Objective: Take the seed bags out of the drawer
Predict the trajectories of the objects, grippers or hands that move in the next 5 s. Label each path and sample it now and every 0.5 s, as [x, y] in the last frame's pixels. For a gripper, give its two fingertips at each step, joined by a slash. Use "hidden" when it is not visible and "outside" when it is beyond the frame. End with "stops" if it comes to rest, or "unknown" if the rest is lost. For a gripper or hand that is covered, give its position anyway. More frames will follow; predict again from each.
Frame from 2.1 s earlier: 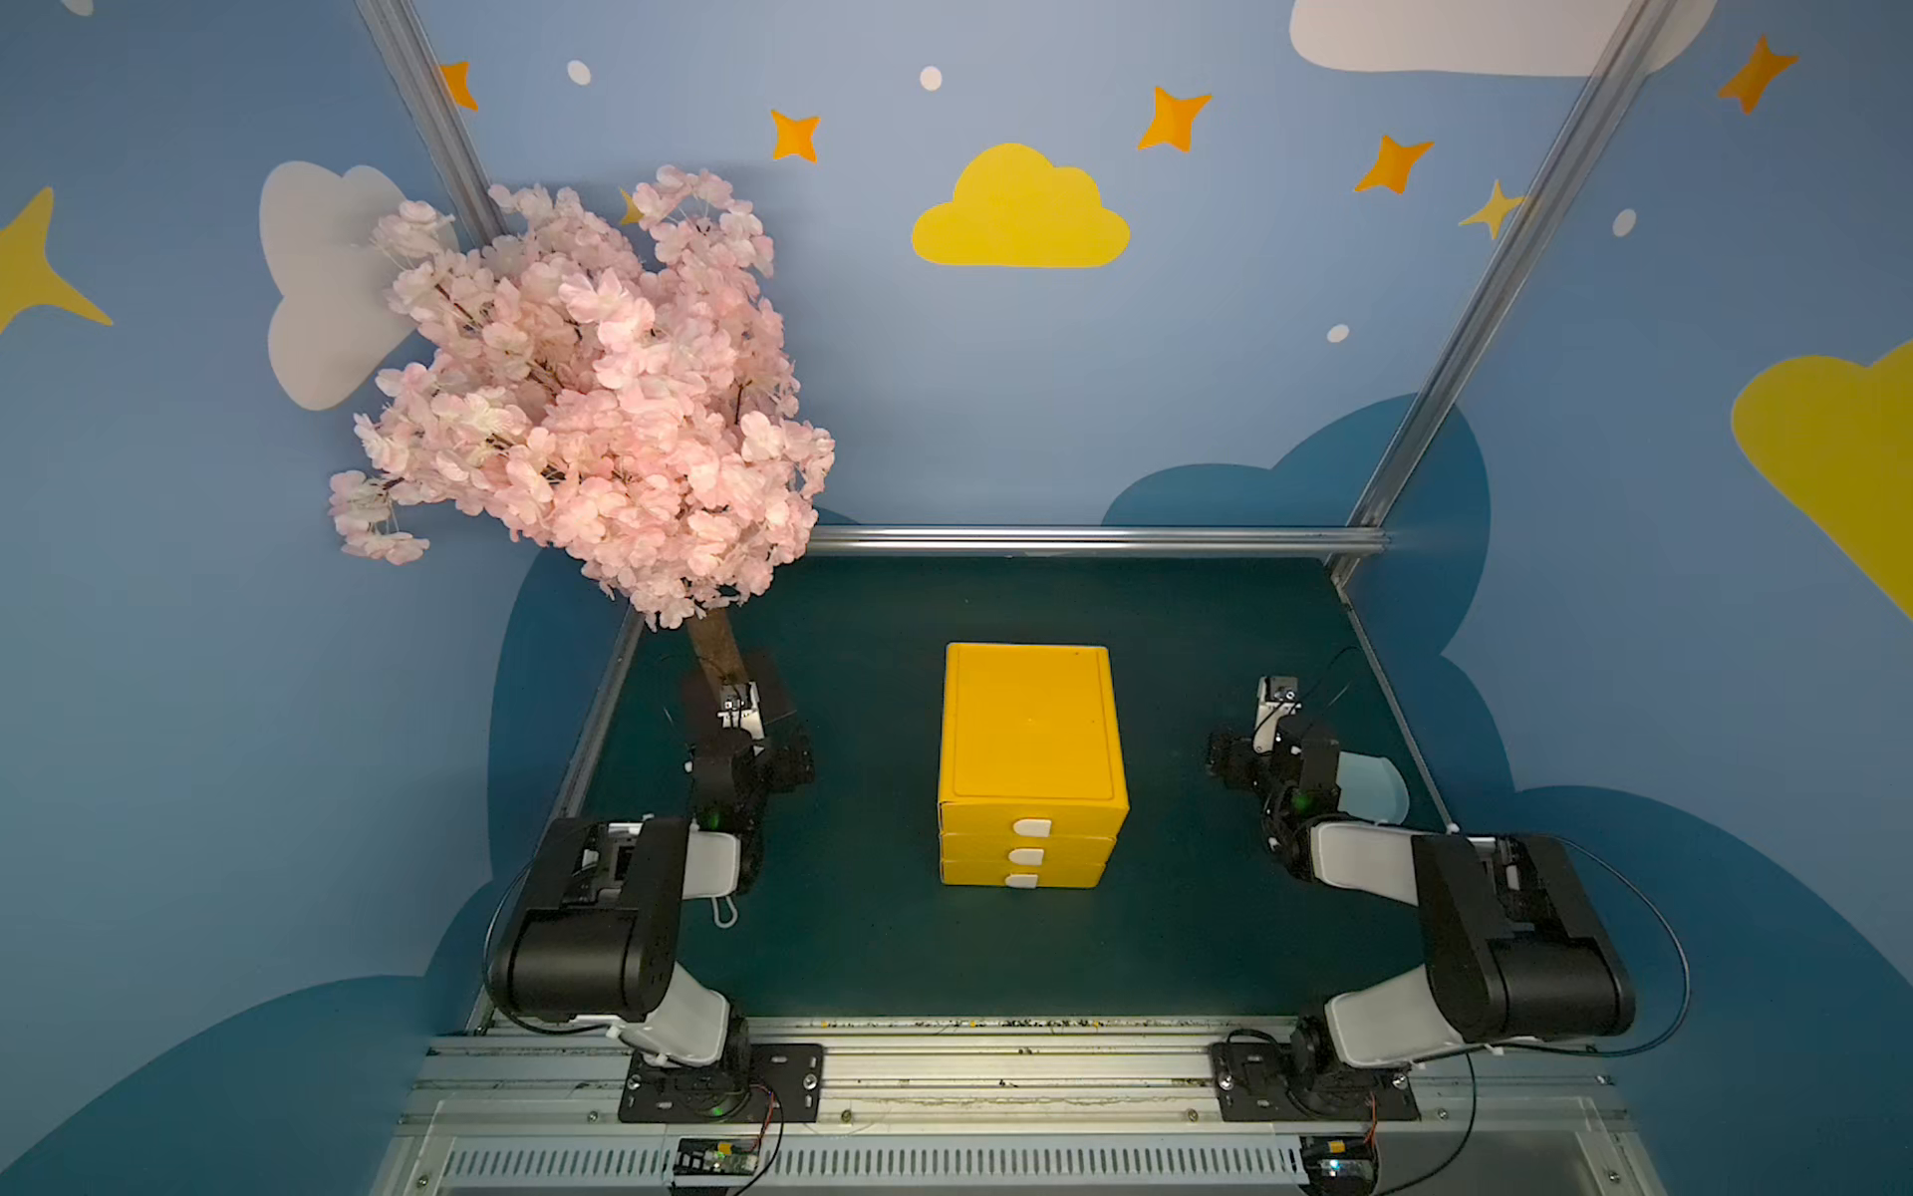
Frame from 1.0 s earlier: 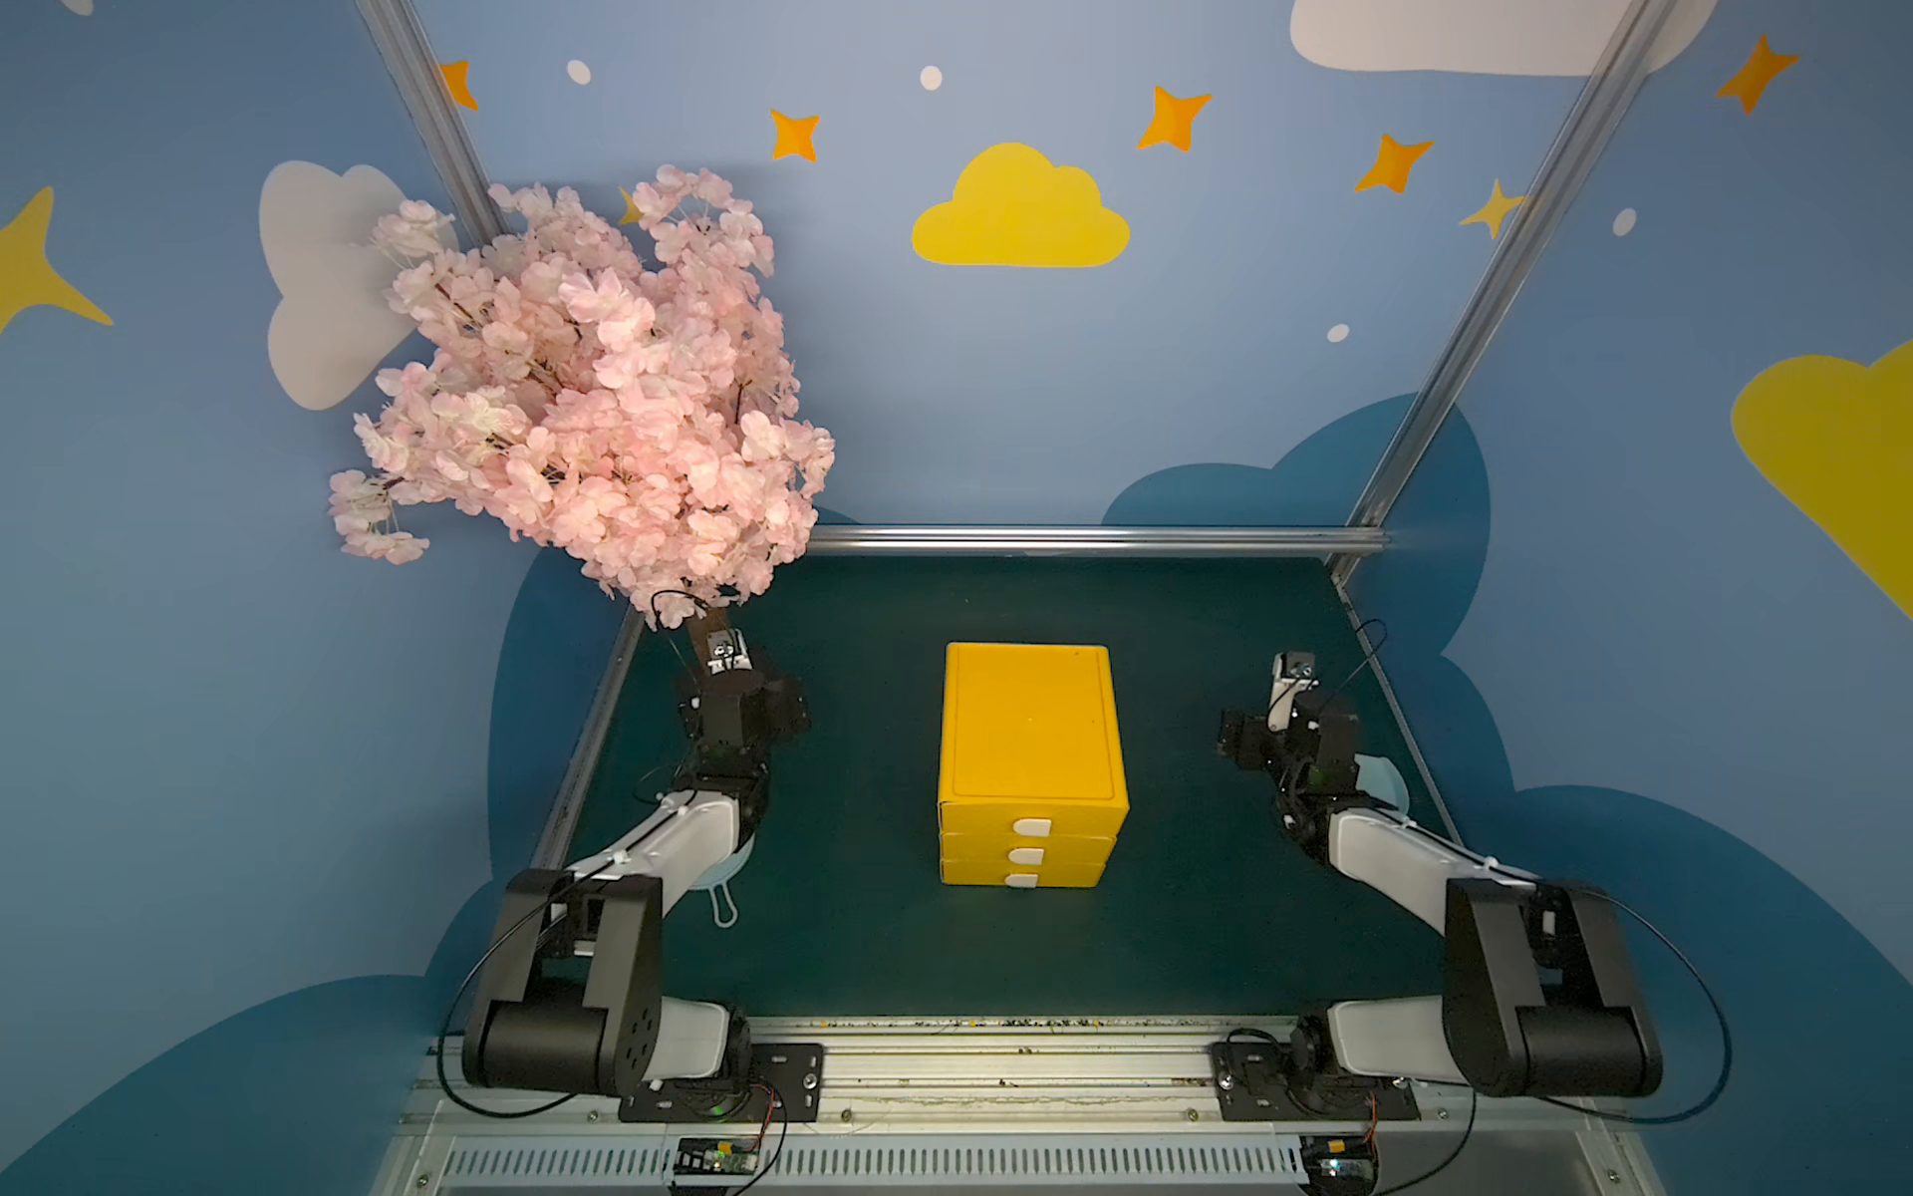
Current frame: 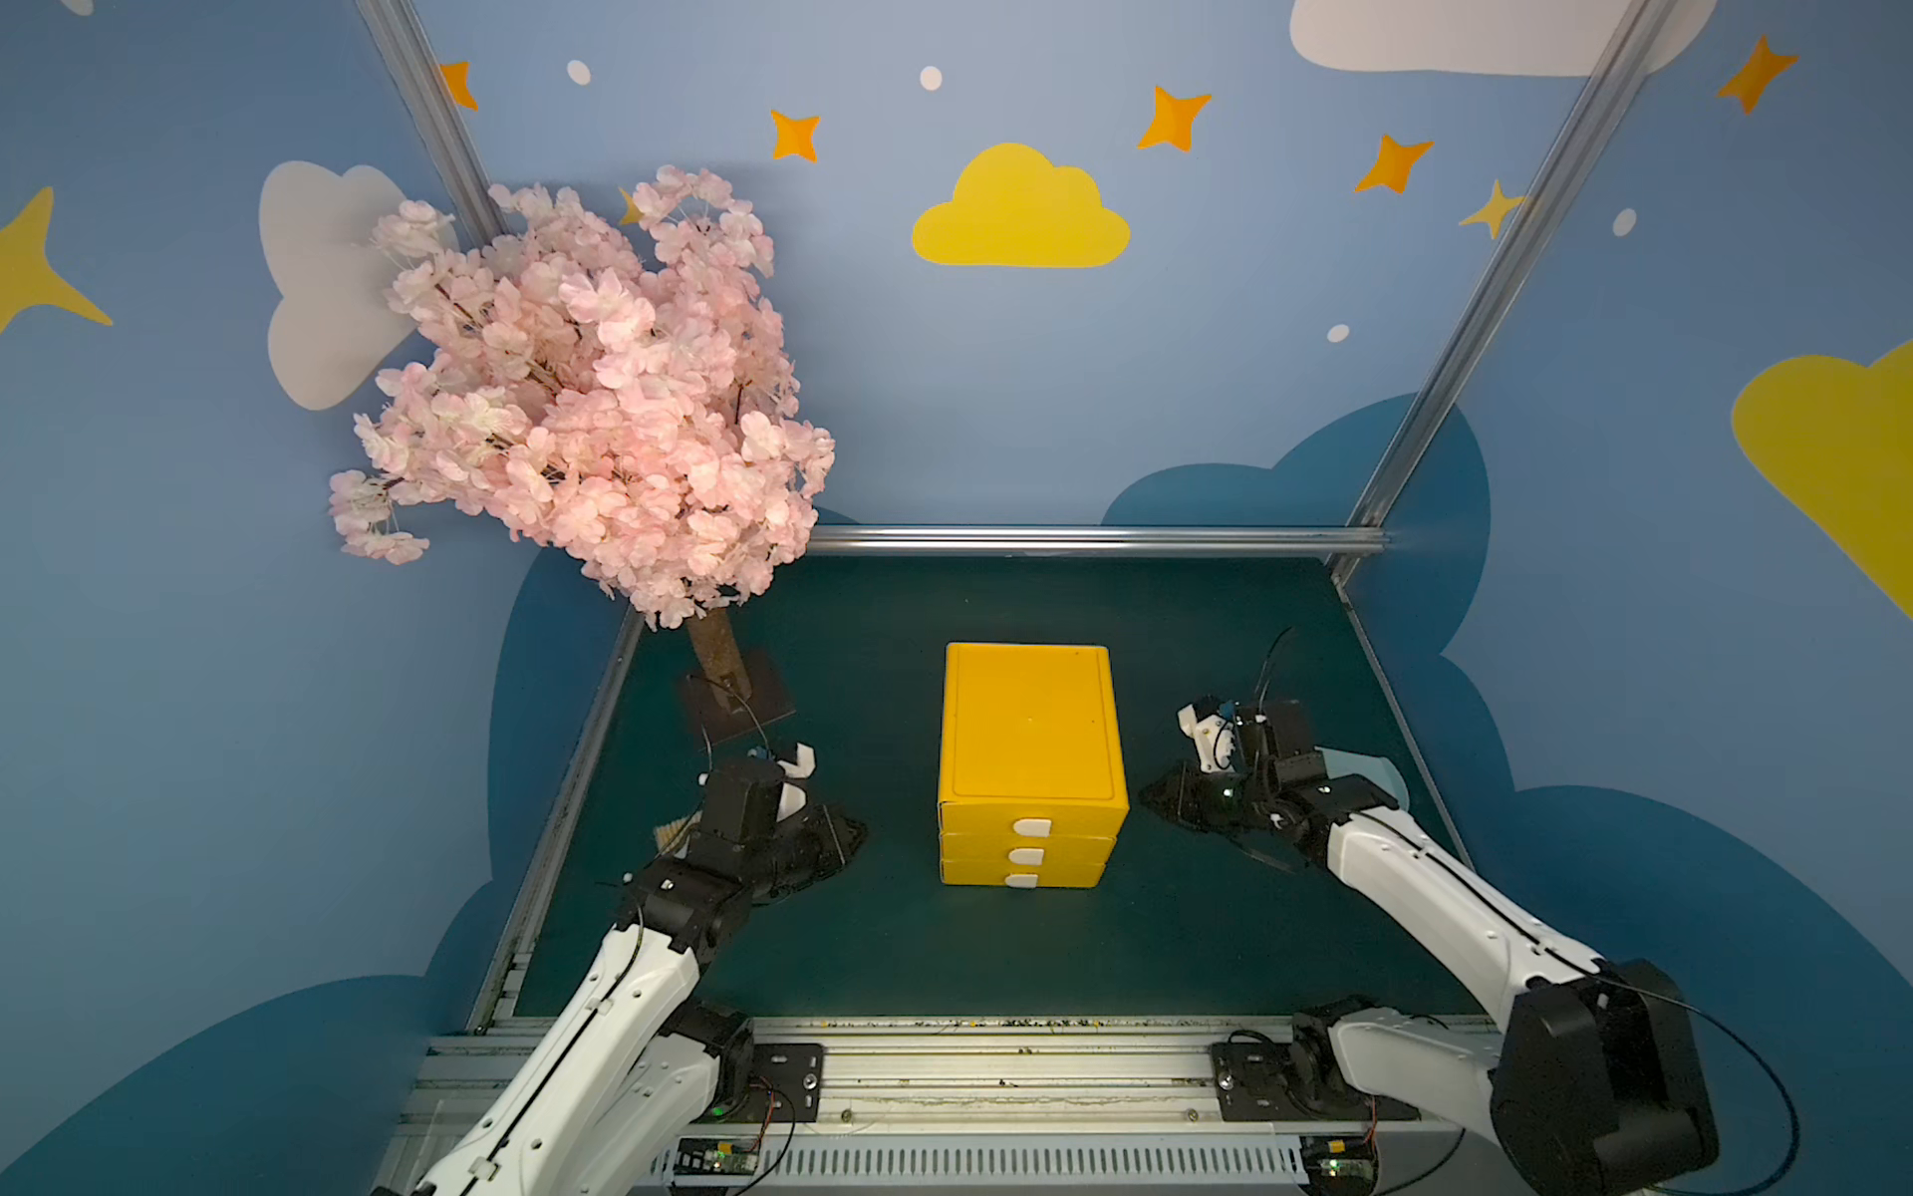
yellow drawer cabinet: [1031, 762] [1019, 758] [1007, 754] [1003, 750] [1002, 746] [1006, 741] [1014, 736] [1019, 733] [1020, 731] [1021, 724] [1013, 709]
yellow drawer: [1031, 742] [1020, 736] [1010, 731] [1005, 726] [1002, 722] [1007, 717] [1017, 712] [1022, 709] [1022, 707] [1021, 700] [1016, 685]
left gripper: [870, 834]/[864, 822] [894, 842]/[888, 830] [919, 851]/[913, 839] [937, 850]/[931, 838] [953, 847]/[947, 835] [935, 827]/[929, 815] [894, 796]/[888, 782] [872, 750]/[866, 736] [894, 701]/[888, 686] [911, 703]/[905, 689] [924, 750]/[918, 739]
right gripper: [1139, 801]/[1145, 789] [1116, 771]/[1120, 758] [1093, 742]/[1096, 727] [1102, 726]/[1106, 712] [1120, 714]/[1125, 701] [1129, 737]/[1135, 724] [1131, 785]/[1137, 771] [1123, 804]/[1129, 789] [1108, 786]/[1114, 773] [1114, 765]/[1120, 750] [1094, 736]/[1100, 721]

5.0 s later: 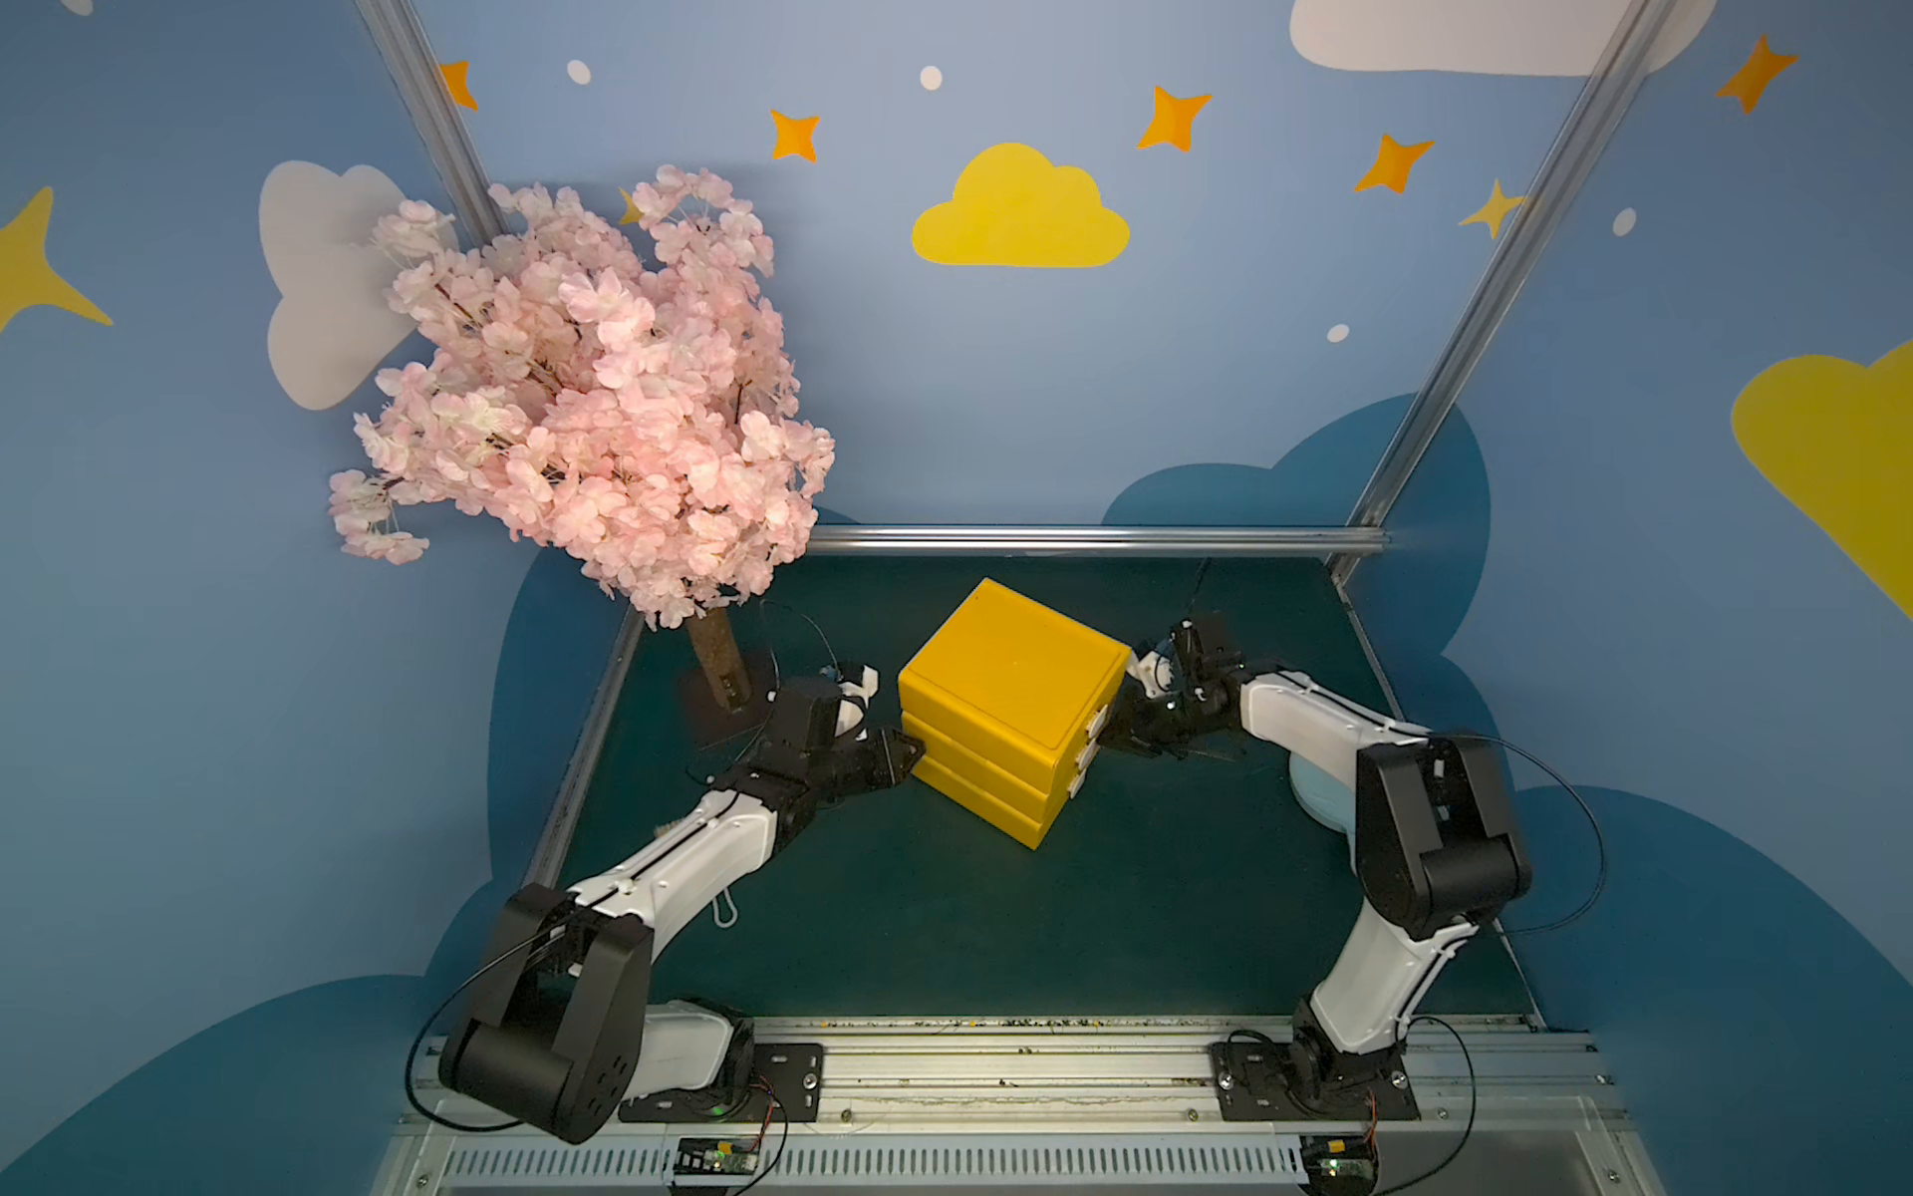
yellow drawer cabinet: [1013, 709] [1001, 704] [998, 700] [998, 697] [993, 700] [974, 703] stops
yellow drawer: [1016, 685] [1001, 680] [998, 676] [998, 673] [993, 676] [977, 679] stops
left gripper: [924, 750]/[918, 739] [879, 748]/[873, 734] [880, 724]/[874, 709] [900, 717]/[894, 702] [898, 754]/[893, 739] [877, 769]/[873, 754] [923, 723]/[917, 707] [958, 668]/[952, 650] stops
right gripper: [1094, 736]/[1100, 721] [1092, 718]/[1097, 706] [1093, 701]/[1099, 687] [1089, 688]/[1095, 673] [1076, 710]/[1079, 695] [1062, 722]/[1066, 707] [1093, 720]/[1101, 701] [1091, 705]/[1095, 673] [1073, 694]/[1085, 658] [1067, 691]/[1073, 655] [1067, 682]/[1067, 670]

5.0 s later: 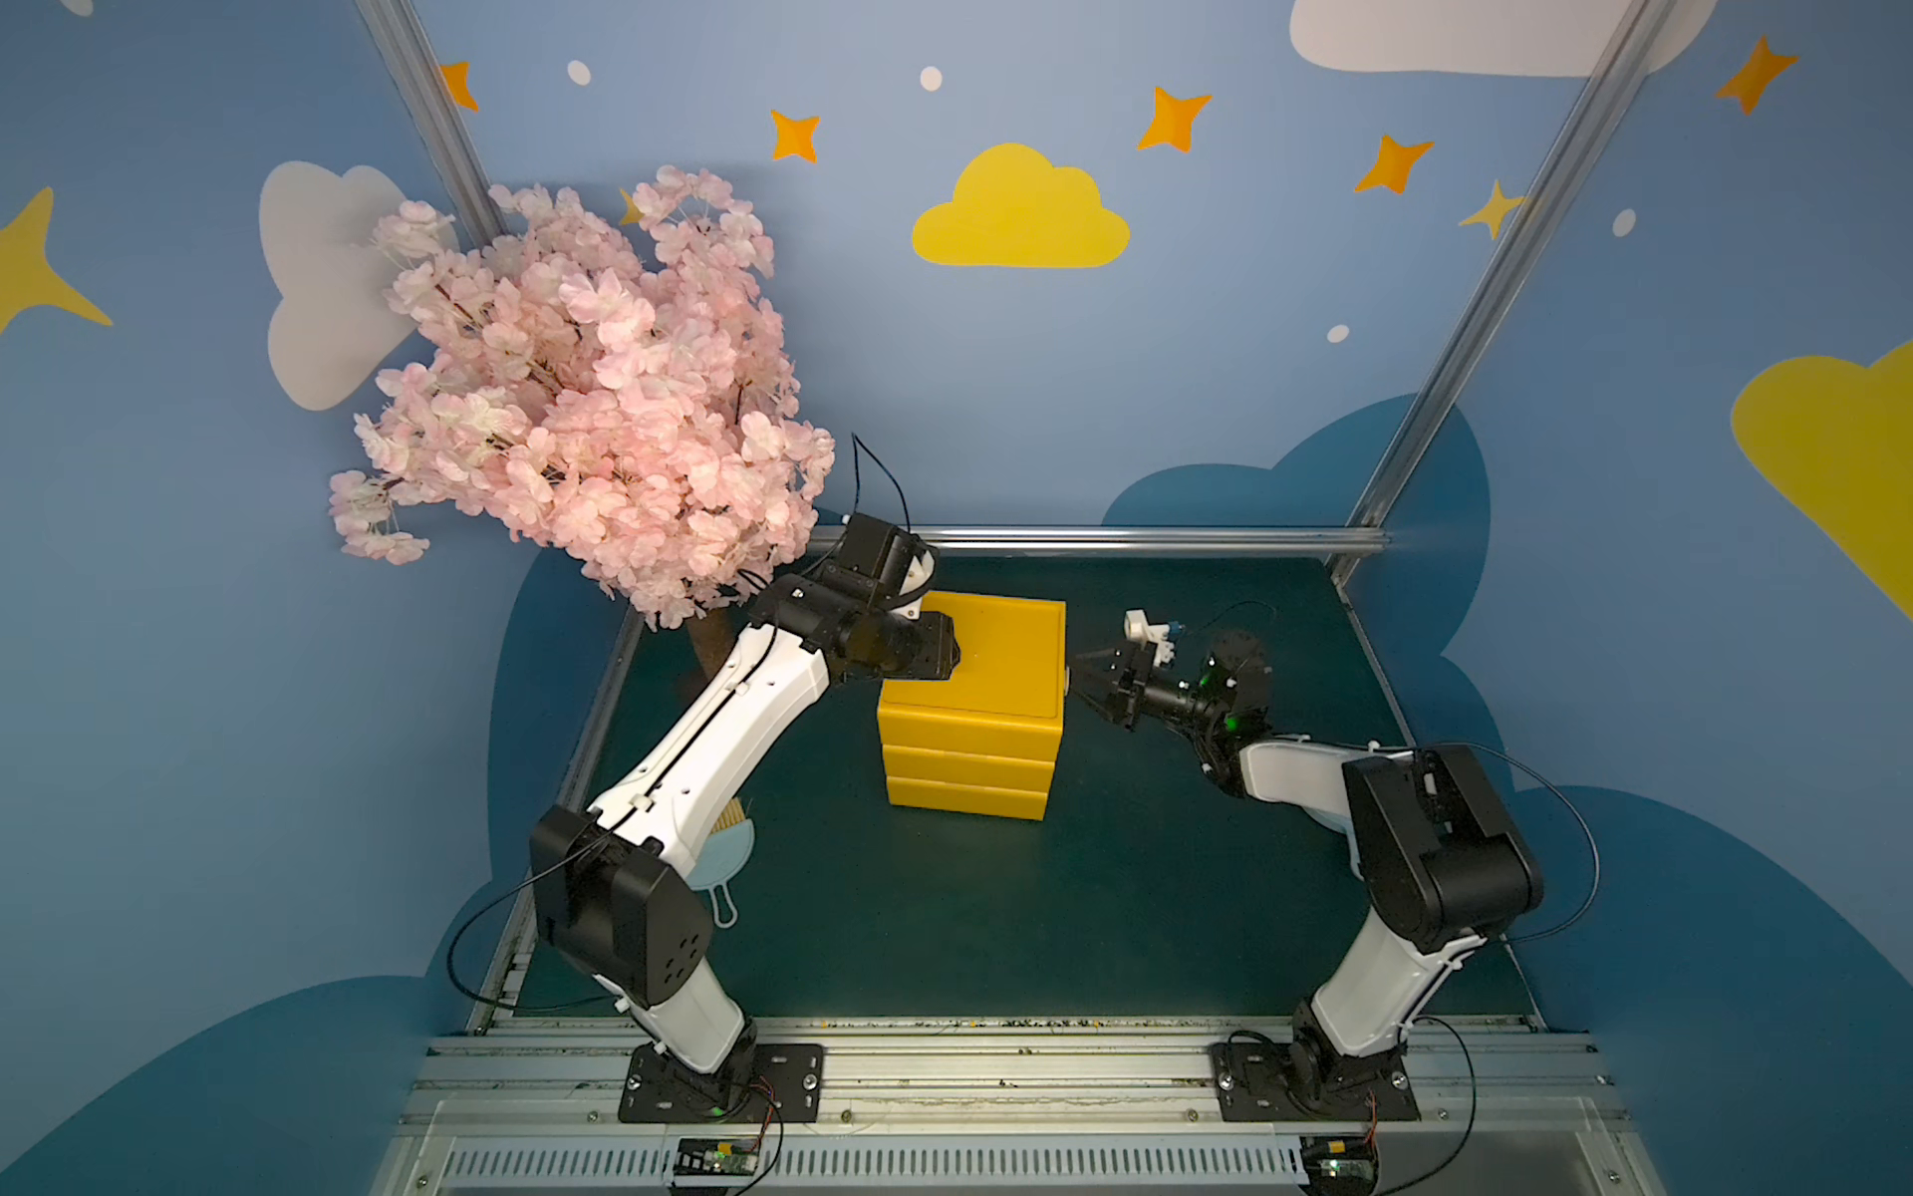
yellow drawer: [977, 679] [1010, 685] [1052, 688] [1070, 691] [1085, 694] stops
pink flower seed bag: hidden [1025, 700] [1064, 703] [1079, 706] [1091, 709] stops
right gripper: [1067, 682]/[1067, 670] [1097, 688]/[1097, 676] [1136, 694]/[1136, 682] [1154, 700]/[1154, 688] [1166, 703]/[1169, 688] [1142, 689]/[1145, 675] [1119, 675]/[1122, 662] [1099, 667]/[1100, 654] [1092, 682]/[1086, 667] [1085, 697]/[1073, 680] [1085, 700]/[1071, 682]

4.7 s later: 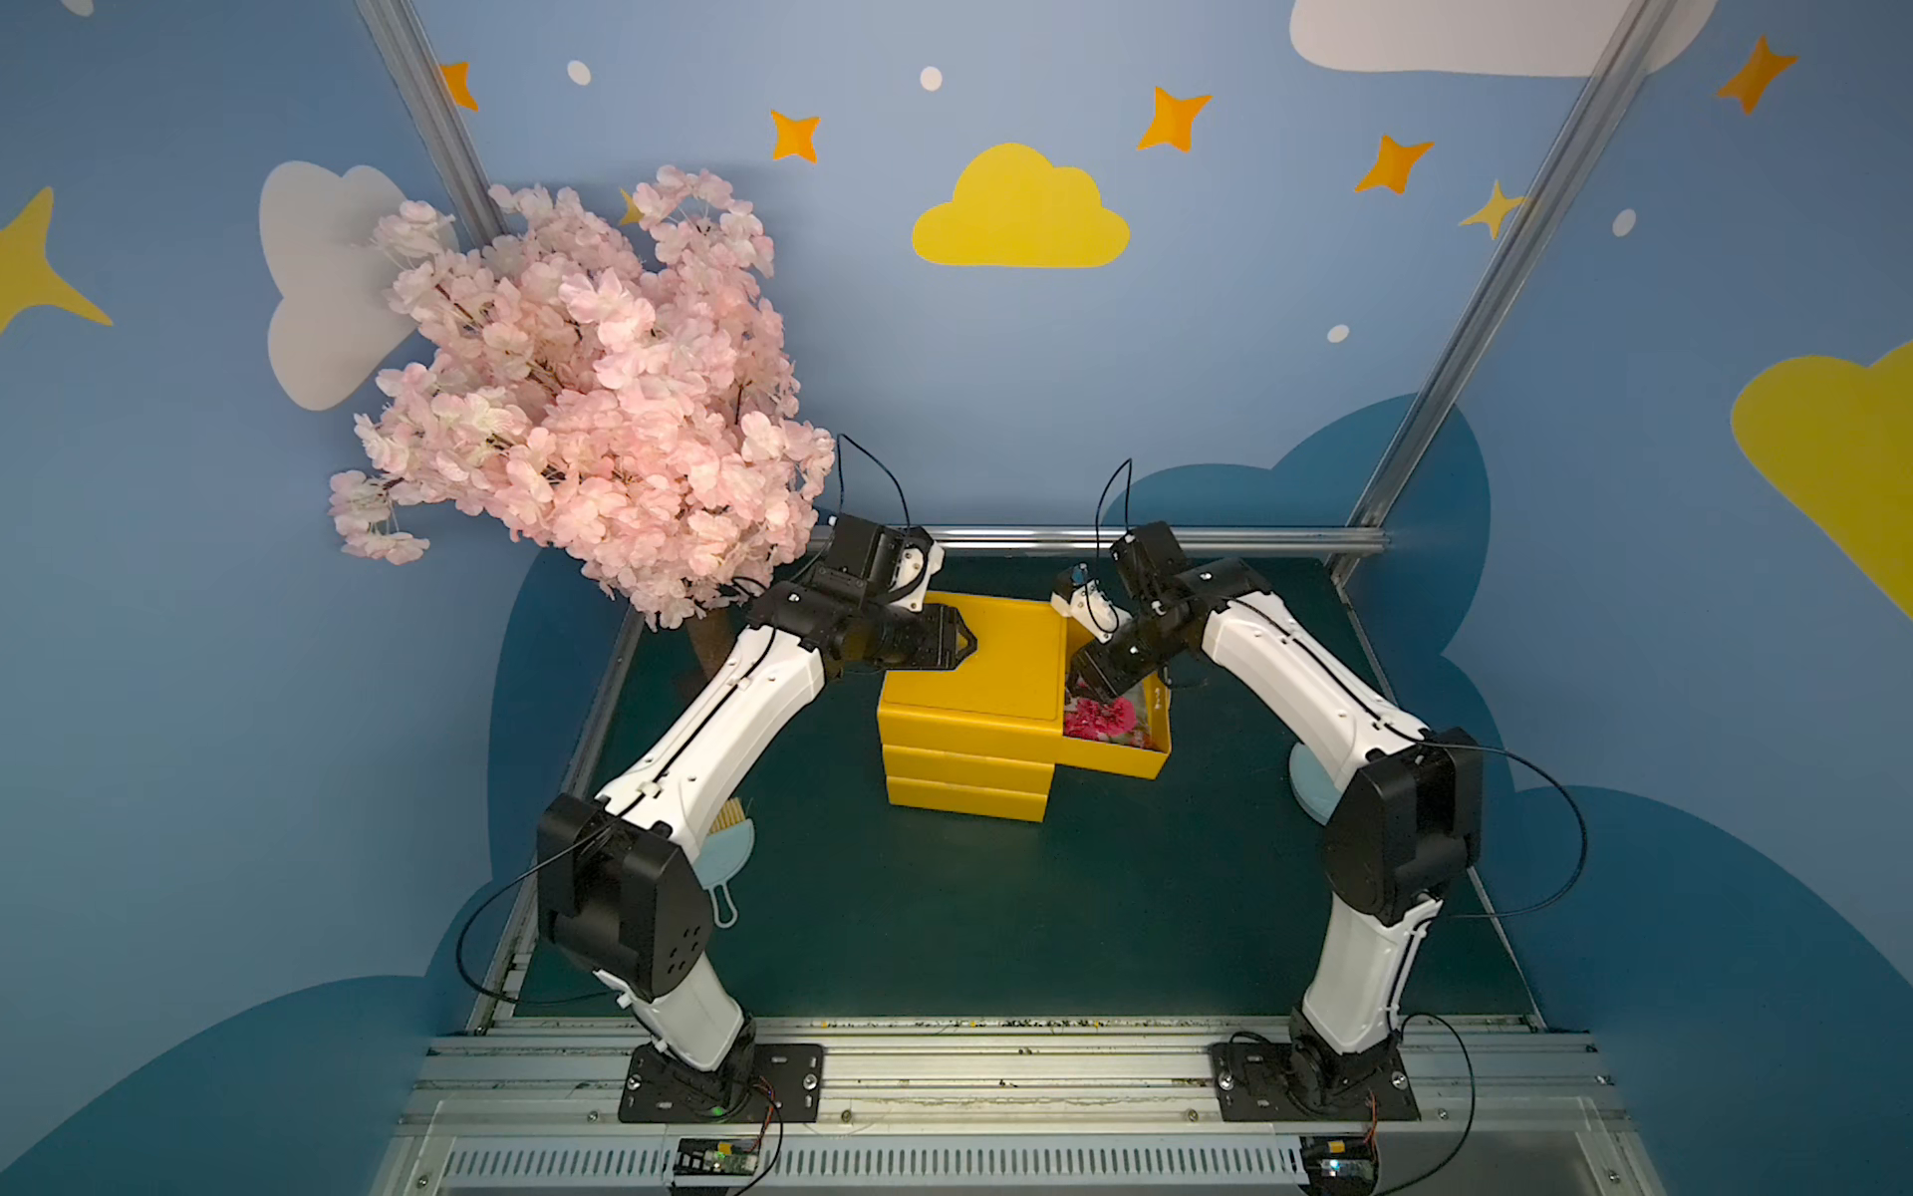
pink flower seed bag: [1094, 709] [1095, 709] [1096, 709] [1104, 701] [1113, 689] stops
right gripper: [1082, 703]/[1067, 685] [1087, 698]/[1073, 681] [1092, 693]/[1080, 677] [1106, 676]/[1097, 666] [1114, 660]/[1106, 650] [1121, 646]/[1112, 634] [1175, 628]/[1166, 610] [1206, 660]/[1199, 640] [1218, 681]/[1213, 656] [1199, 687]/[1196, 653] [1188, 688]/[1185, 658]

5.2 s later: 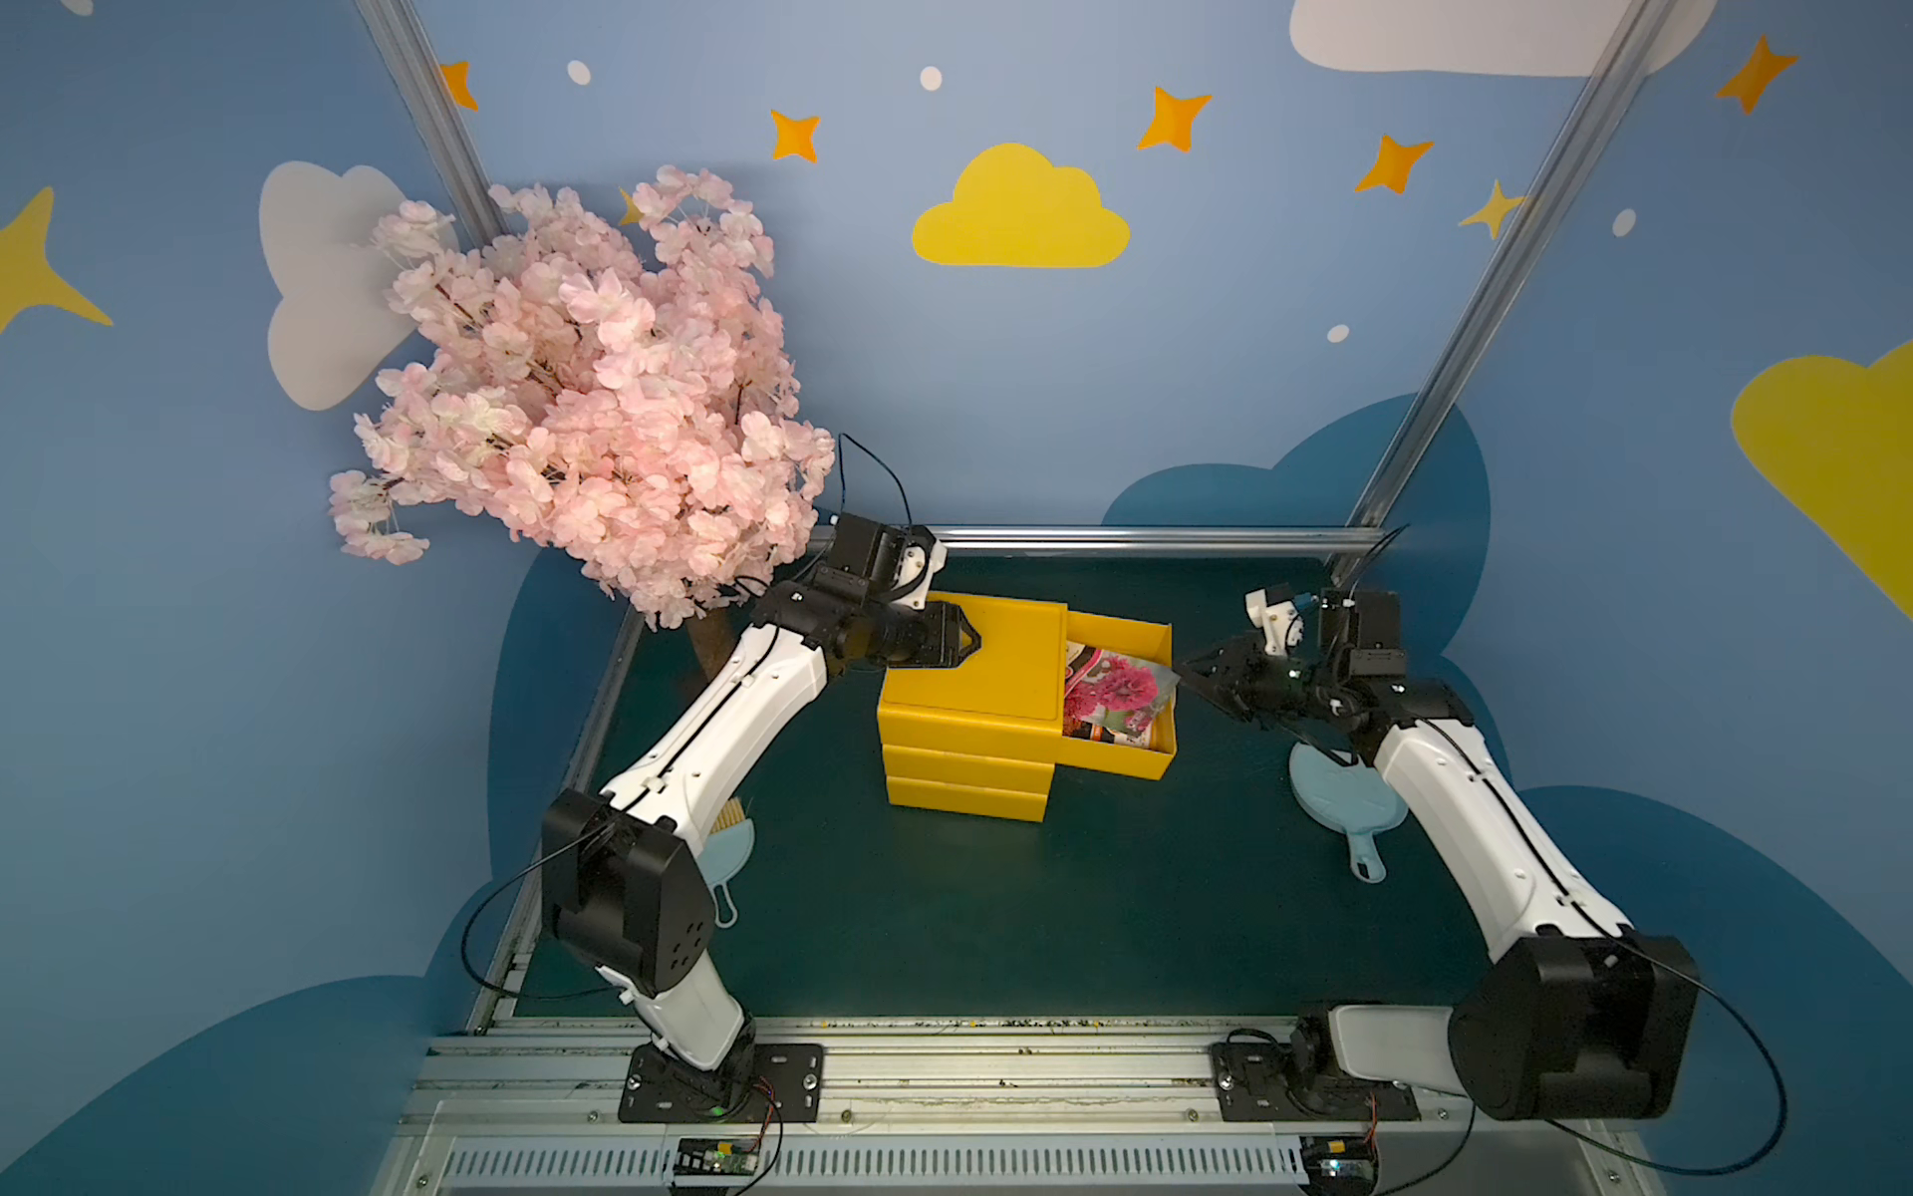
pink flower seed bag: [1115, 688] [1113, 688] [1112, 688] [1119, 682] [1128, 674] [1151, 667] [1197, 660] [1243, 653] [1202, 678] [1197, 701] [1195, 718]
right gripper: [1184, 688]/[1181, 661] [1176, 680]/[1176, 668] [1172, 679]/[1172, 670] [1182, 665]/[1182, 656] [1194, 647]/[1194, 638] [1219, 633]/[1219, 624] [1263, 622]/[1263, 613] [1306, 612]/[1306, 603] [1253, 646]/[1253, 637] [1249, 681]/[1252, 667] [1248, 660]/[1249, 639]

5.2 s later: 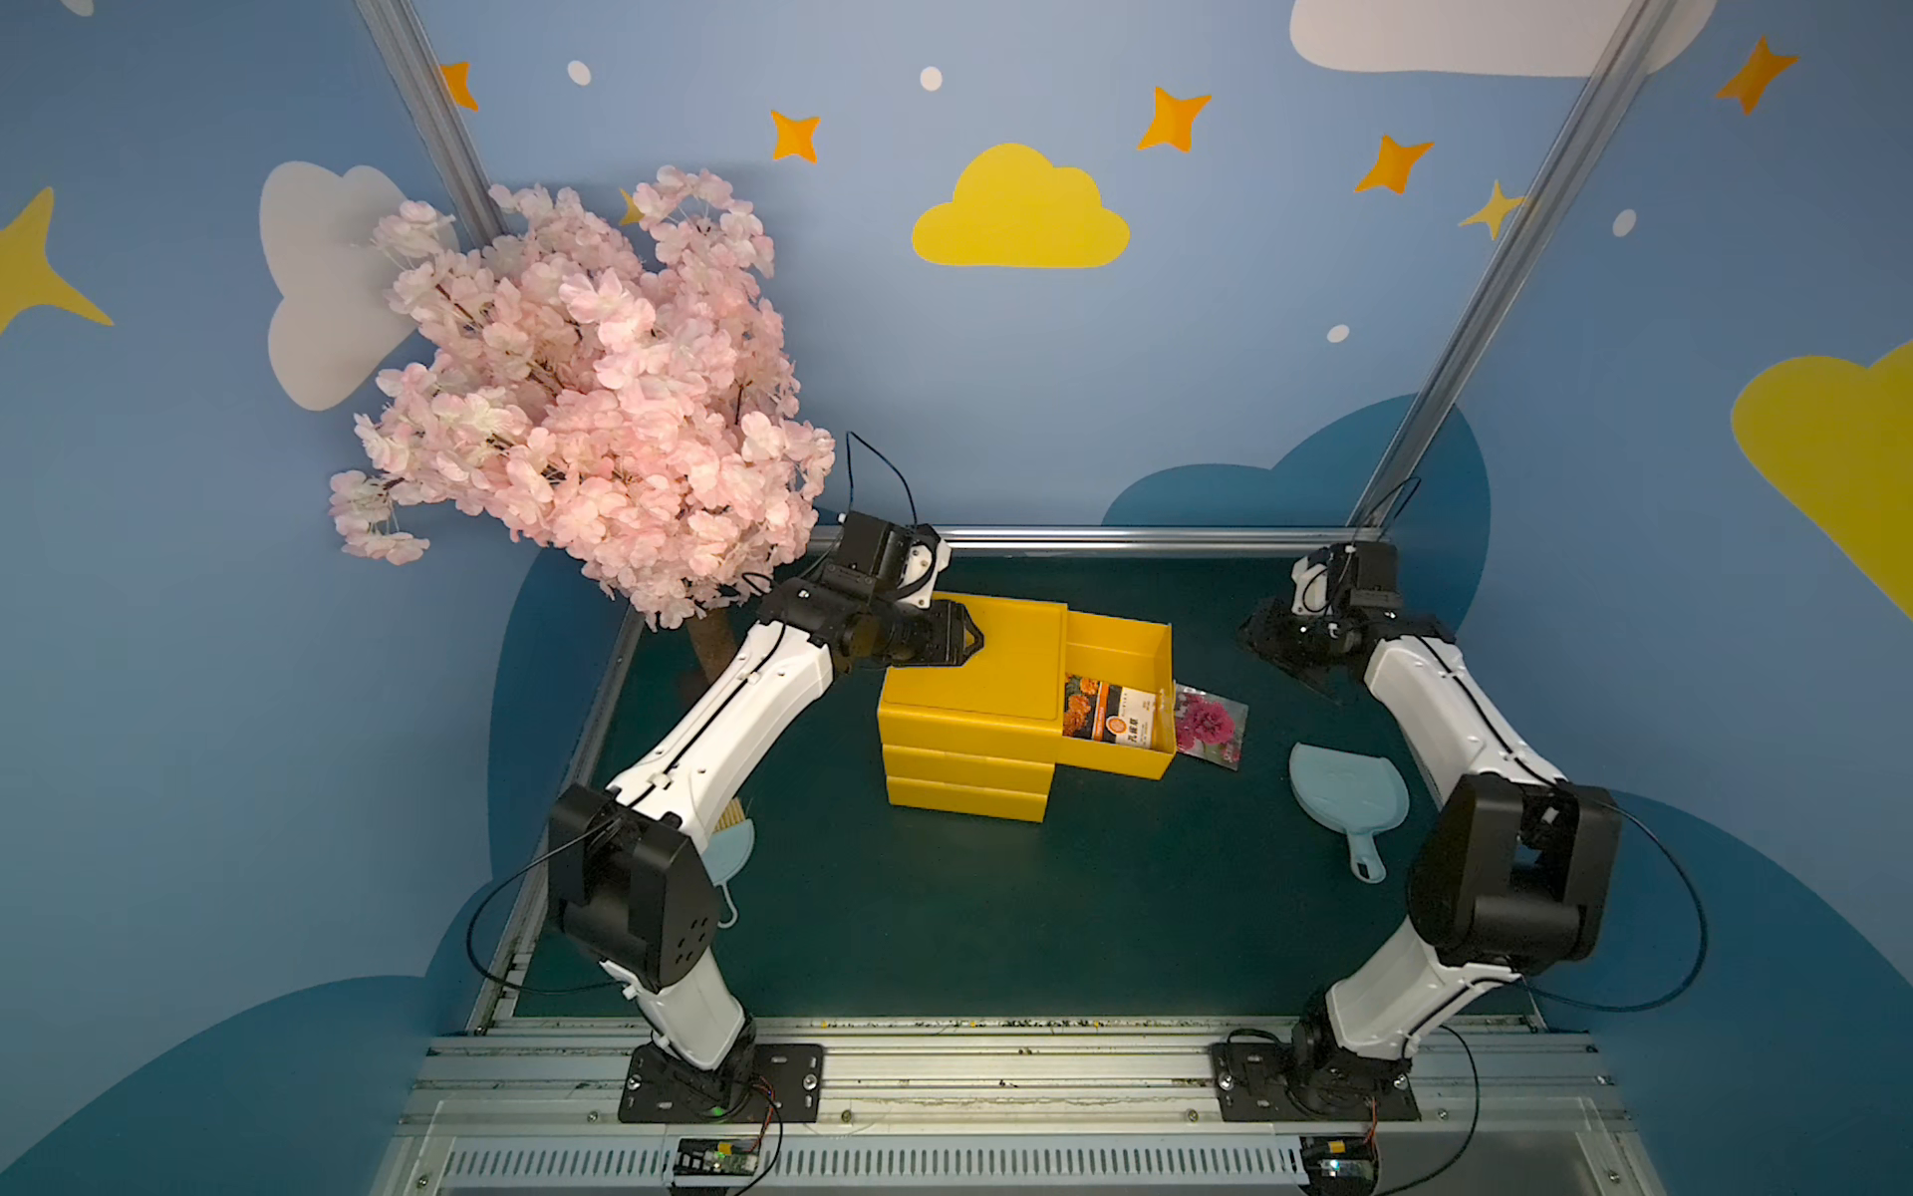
right gripper: [1247, 646]/[1247, 622] [1167, 652]/[1164, 632] [1088, 658]/[1082, 643] [1076, 667]/[1067, 655] [1081, 680]/[1068, 666] [1087, 696]/[1070, 679] [1086, 696]/[1074, 684] [1089, 683]/[1080, 674] [1091, 673]/[1081, 663] [1090, 675]/[1078, 662] [1088, 691]/[1073, 676]

